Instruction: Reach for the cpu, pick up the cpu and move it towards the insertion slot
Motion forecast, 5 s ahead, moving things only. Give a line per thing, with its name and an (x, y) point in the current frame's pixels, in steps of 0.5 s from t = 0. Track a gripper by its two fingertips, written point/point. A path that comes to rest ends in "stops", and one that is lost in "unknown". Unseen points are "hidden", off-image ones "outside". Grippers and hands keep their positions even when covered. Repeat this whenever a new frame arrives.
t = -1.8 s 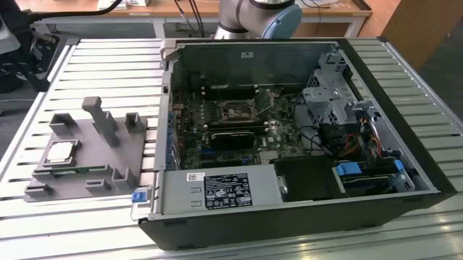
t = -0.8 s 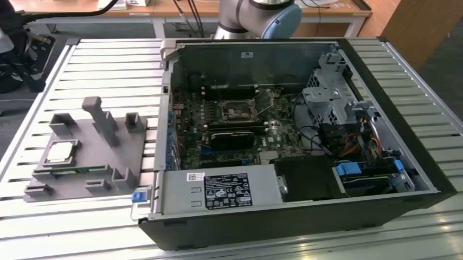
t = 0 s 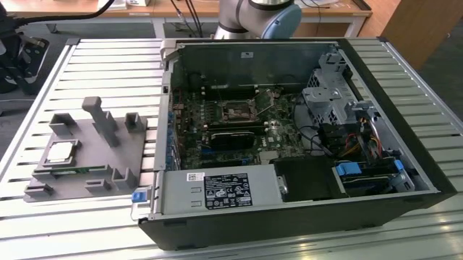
gripper: (37, 89)/(37, 89) (34, 92)/(33, 92) (29, 94)/(29, 94) (27, 95)/(26, 95) (24, 97)/(23, 97) (27, 98)/(16, 99) (31, 101)/(7, 102) (37, 104)/(5, 106) (39, 107)/(8, 109) stops

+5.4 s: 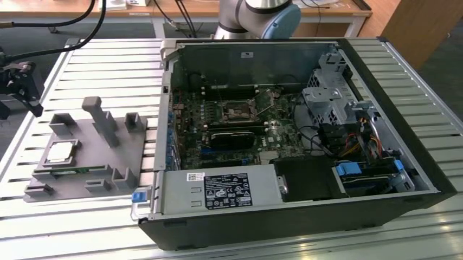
gripper: (41, 111)/(10, 113) (41, 111)/(11, 114) (42, 112)/(11, 114) (42, 112)/(12, 115) (43, 113)/(13, 116) (43, 114)/(13, 116) (44, 115)/(14, 117) (44, 115)/(14, 118) stops

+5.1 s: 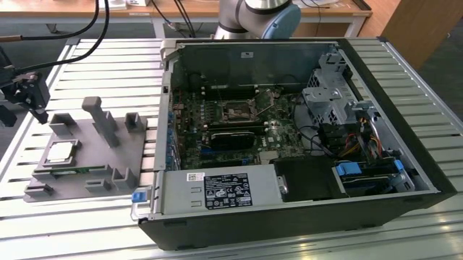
gripper: (46, 118)/(17, 120) (47, 118)/(17, 121) (48, 120)/(18, 122) (48, 121)/(19, 123) (49, 122)/(20, 124) (50, 122)/(21, 125) (51, 123)/(22, 126) (51, 124)/(23, 127) (53, 127)/(25, 129) (55, 129)/(27, 132) (57, 131)/(29, 134)

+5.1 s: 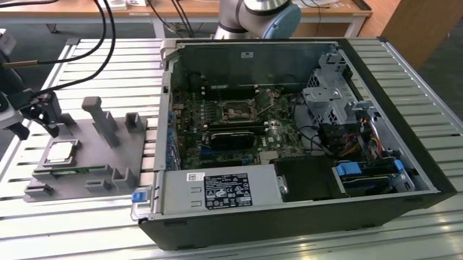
gripper: (57, 131)/(30, 134) (60, 133)/(32, 135) (61, 134)/(34, 136) (62, 135)/(35, 138) (65, 137)/(38, 140) (67, 139)/(40, 142) (71, 141)/(38, 144) (73, 144)/(41, 147) (75, 145)/(43, 149) stops

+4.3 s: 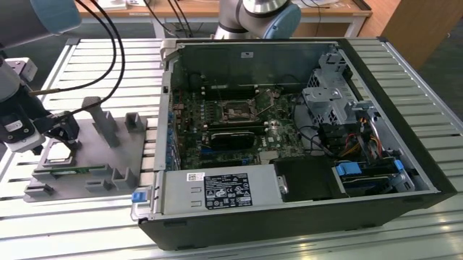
gripper: (75, 146)/(44, 149) (76, 146)/(45, 150) (76, 147)/(45, 150) (76, 148)/(46, 151) (77, 148)/(46, 151) (77, 148)/(47, 151) (78, 148)/(48, 151) (77, 149)/(50, 151) stops

